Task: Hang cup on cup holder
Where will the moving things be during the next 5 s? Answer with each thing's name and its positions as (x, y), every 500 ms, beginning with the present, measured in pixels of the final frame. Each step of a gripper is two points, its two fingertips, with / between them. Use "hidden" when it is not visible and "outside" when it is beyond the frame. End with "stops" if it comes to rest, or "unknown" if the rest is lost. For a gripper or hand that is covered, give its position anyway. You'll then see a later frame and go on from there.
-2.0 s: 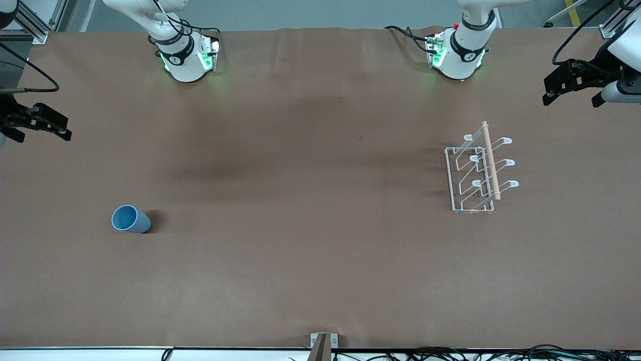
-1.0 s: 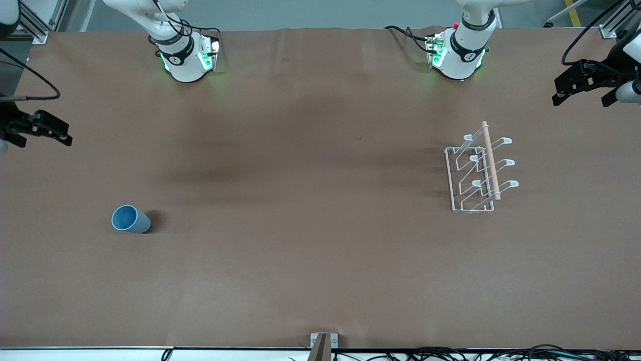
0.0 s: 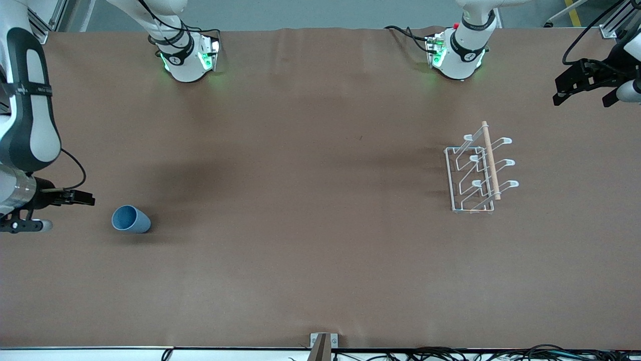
blue cup: (130, 219) (130, 219) (130, 219) (132, 216) (153, 207) (204, 192) (260, 174) (287, 161) (295, 155) (298, 142) (298, 139)
robot's left gripper: (557, 102)/(603, 103) (557, 103)/(603, 104) (560, 103)/(606, 104) (560, 103)/(606, 104) (560, 103)/(606, 104) (558, 103)/(603, 104) (467, 107)/(507, 120) (370, 97)/(402, 119) (315, 98)/(339, 125) (306, 112)/(325, 142) (297, 117)/(312, 146)
robot's right gripper: (61, 202)/(92, 202) (89, 215)/(116, 214) (112, 217)/(131, 217) (122, 217)/(124, 217) (132, 209)/(134, 209) (199, 192)/(201, 192) (255, 175)/(256, 174) (280, 165)/(281, 164) (291, 154)/(291, 154) (294, 142)/(295, 142) (296, 140)/(296, 139)

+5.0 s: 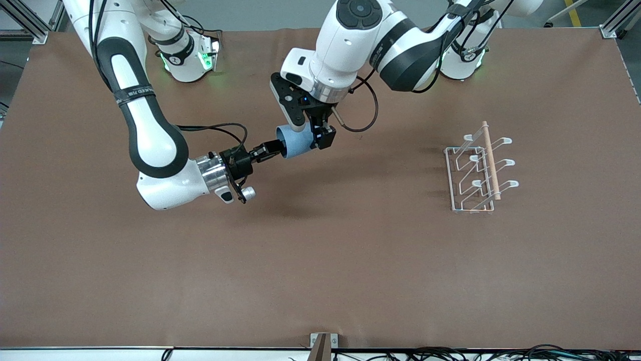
blue cup: (298, 139) (299, 140) (317, 147) (388, 162) (460, 164) (489, 171) (489, 175) (488, 178) (485, 180) (476, 185) hidden
robot's left gripper: (297, 118)/(312, 147) (297, 132)/(308, 155) (311, 139)/(321, 161) (385, 154)/(398, 176) (464, 152)/(479, 173) (494, 162)/(503, 185) (495, 166)/(501, 190) (496, 168)/(500, 192) (493, 169)/(498, 193) (492, 172)/(498, 197) (489, 175)/(501, 203)
robot's right gripper: (296, 140)/(296, 139) (297, 140)/(297, 139) (294, 144)/(296, 142) (239, 178)/(254, 171) (173, 198)/(195, 190) (97, 198)/(128, 189) (39, 178)/(79, 170) (18, 168)/(61, 162) (17, 138)/(61, 135) (21, 127)/(64, 125) (16, 127)/(60, 125)

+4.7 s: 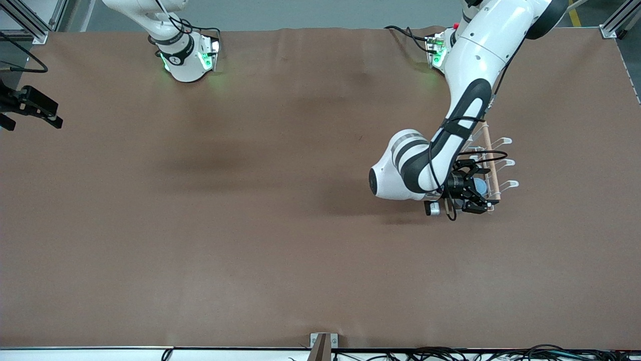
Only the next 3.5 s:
robot's left gripper: (491, 172)/(498, 201) (482, 174)/(505, 198) (482, 159)/(516, 175) (525, 136)/(568, 145) (541, 129)/(589, 135) (566, 119)/(617, 123) (540, 107)/(586, 107) (532, 98)/(577, 99)
robot's right gripper: (16, 127)/(60, 125) (17, 128)/(61, 126) (25, 134)/(67, 131) (25, 135)/(67, 133) stops

